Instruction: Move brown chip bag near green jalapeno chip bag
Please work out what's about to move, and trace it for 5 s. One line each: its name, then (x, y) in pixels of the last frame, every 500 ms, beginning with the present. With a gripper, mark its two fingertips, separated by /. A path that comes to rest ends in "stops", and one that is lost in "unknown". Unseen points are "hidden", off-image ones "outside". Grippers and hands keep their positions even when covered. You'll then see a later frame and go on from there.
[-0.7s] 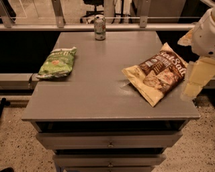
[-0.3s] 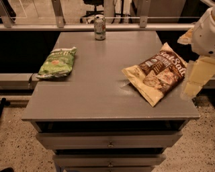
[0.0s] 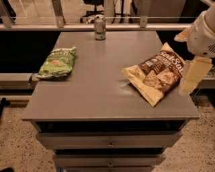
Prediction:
brown chip bag: (159, 73) (159, 73) (159, 73) (158, 71) (156, 68) (153, 64) (150, 59) (129, 56) (108, 53) (90, 52) (79, 55)
robot gripper: (175, 39)/(182, 95) (165, 40)/(176, 89) (153, 45)/(165, 87) (149, 56)/(156, 81) (148, 58)/(150, 72) (146, 56)/(147, 63) (144, 51)/(144, 58) (124, 48)/(125, 56) (104, 46)/(106, 53) (87, 44)/(90, 52) (77, 46)/(81, 54)

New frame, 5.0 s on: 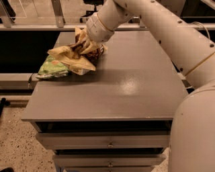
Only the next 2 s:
brown chip bag: (79, 55) (76, 58) (76, 61) (76, 62) (77, 62)
robot gripper: (77, 46)/(81, 54) (74, 49)/(78, 57) (70, 40)/(84, 65) (73, 28)/(98, 69) (92, 19)/(117, 61)

